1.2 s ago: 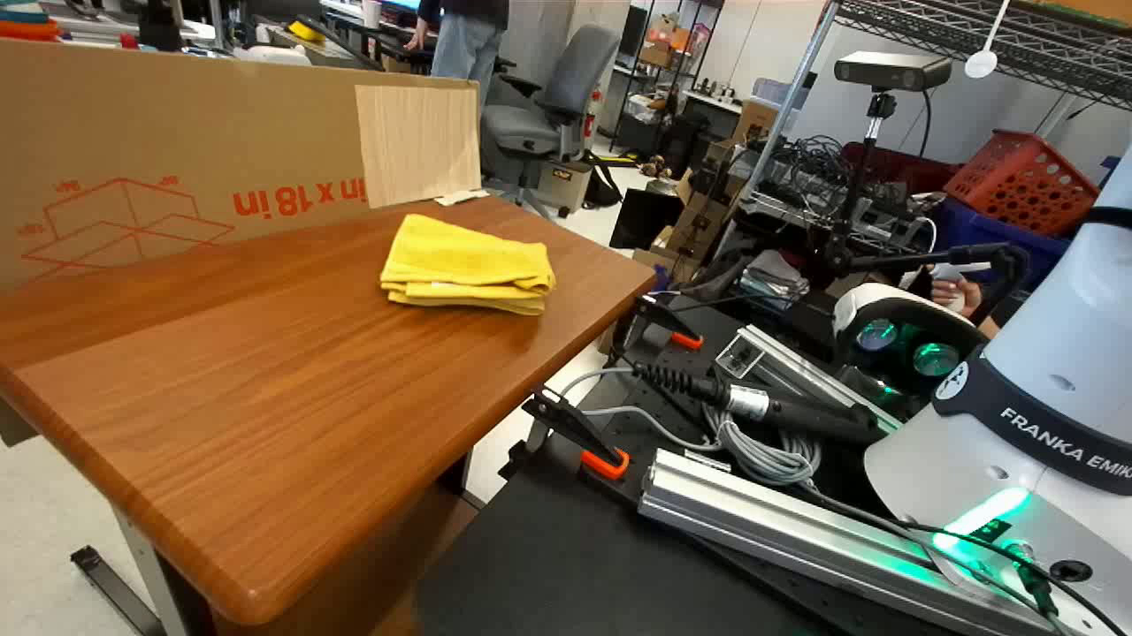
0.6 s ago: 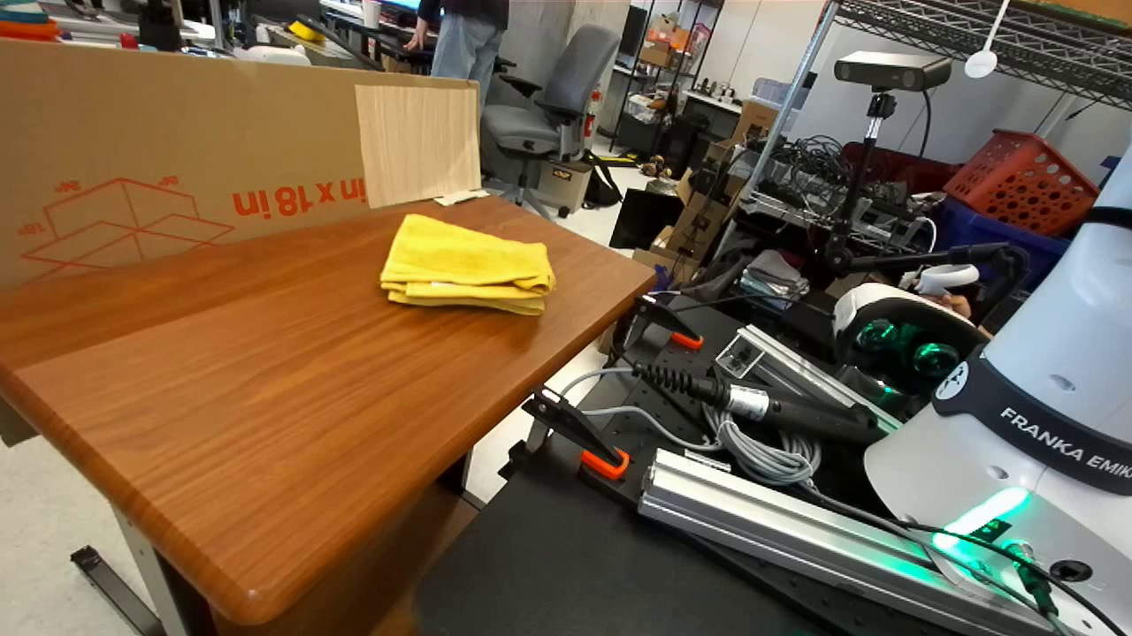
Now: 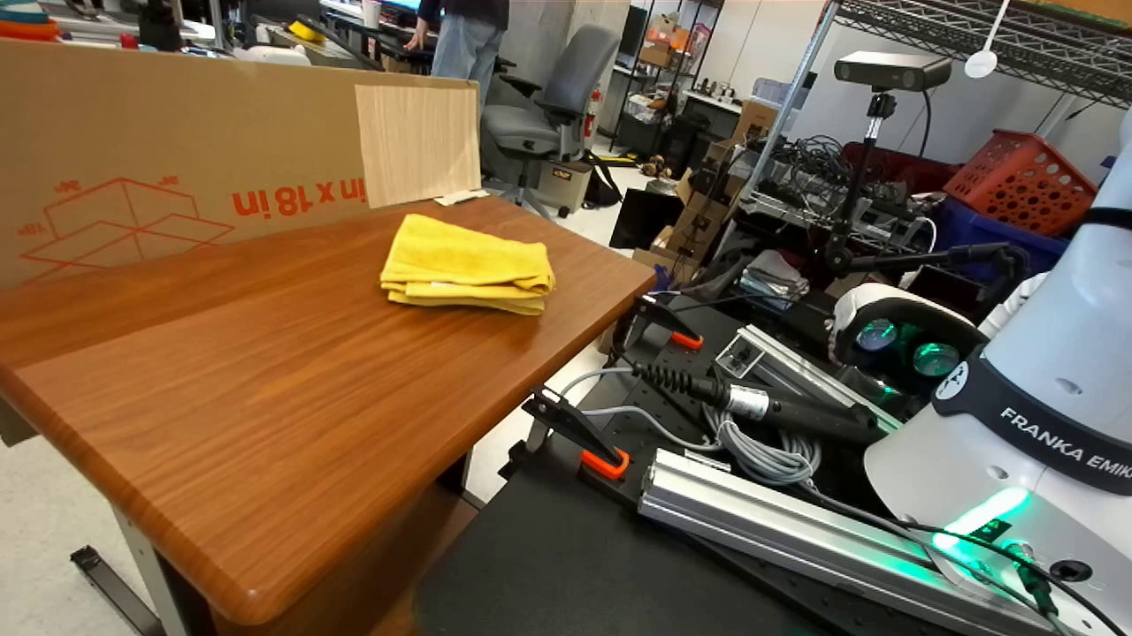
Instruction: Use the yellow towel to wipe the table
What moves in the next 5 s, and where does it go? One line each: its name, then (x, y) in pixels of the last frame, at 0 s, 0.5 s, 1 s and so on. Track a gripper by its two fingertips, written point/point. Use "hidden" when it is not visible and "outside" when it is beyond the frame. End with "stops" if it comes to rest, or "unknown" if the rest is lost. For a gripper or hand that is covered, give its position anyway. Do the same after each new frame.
yellow folded towel: (467, 267) (467, 267) (467, 267) (467, 267) (467, 267) (467, 267) (467, 267) (467, 267) (469, 267) (480, 269) (434, 305)
gripper: outside (609, 10)/outside (528, 93)/(462, 86) (531, 159)/(463, 165) (530, 191)/(461, 204) (507, 219)/(434, 238) (460, 230)/(372, 237) (457, 228)/(367, 233) (491, 285)/(414, 280) (493, 302)/(419, 295) (453, 337)/(363, 340)

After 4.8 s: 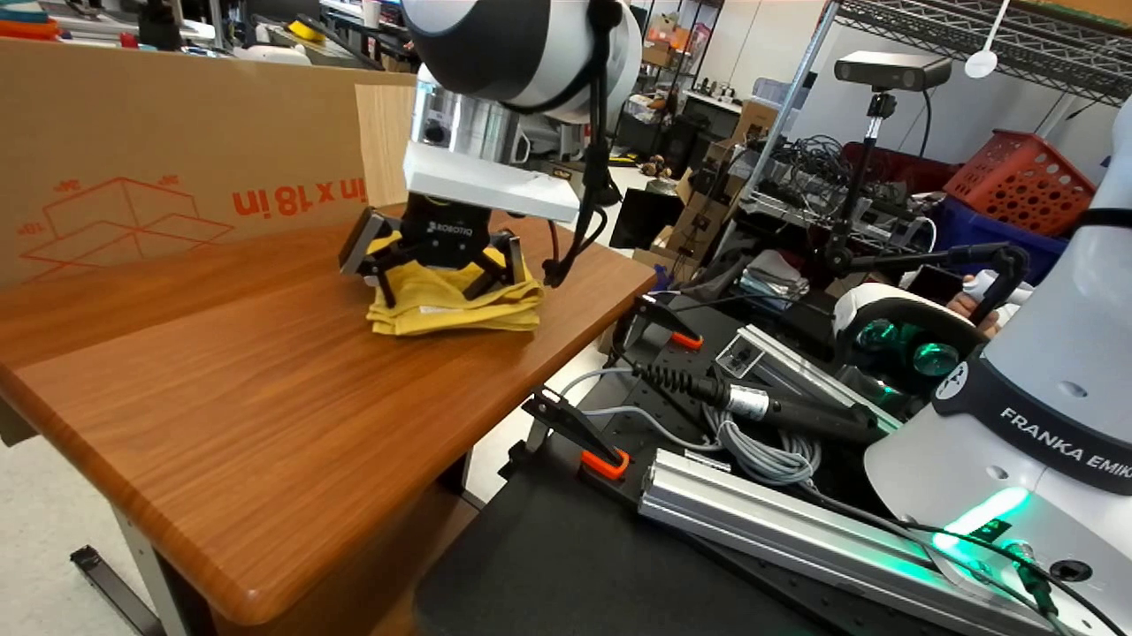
yellow folded towel: (453, 286) (403, 332) (325, 355) (258, 311) (253, 266) (343, 240) (412, 239) (470, 255) (500, 268) stops
gripper: (469, 319)/(387, 316) (429, 365)/(328, 376) (365, 384)/(241, 401) (257, 349)/(110, 343) (276, 290)/(163, 265) (355, 266)/(275, 235) (417, 268)/(349, 238) (474, 287)/(406, 262) (510, 302)/(441, 280) (510, 301)/(440, 280) (514, 292)/(443, 270)

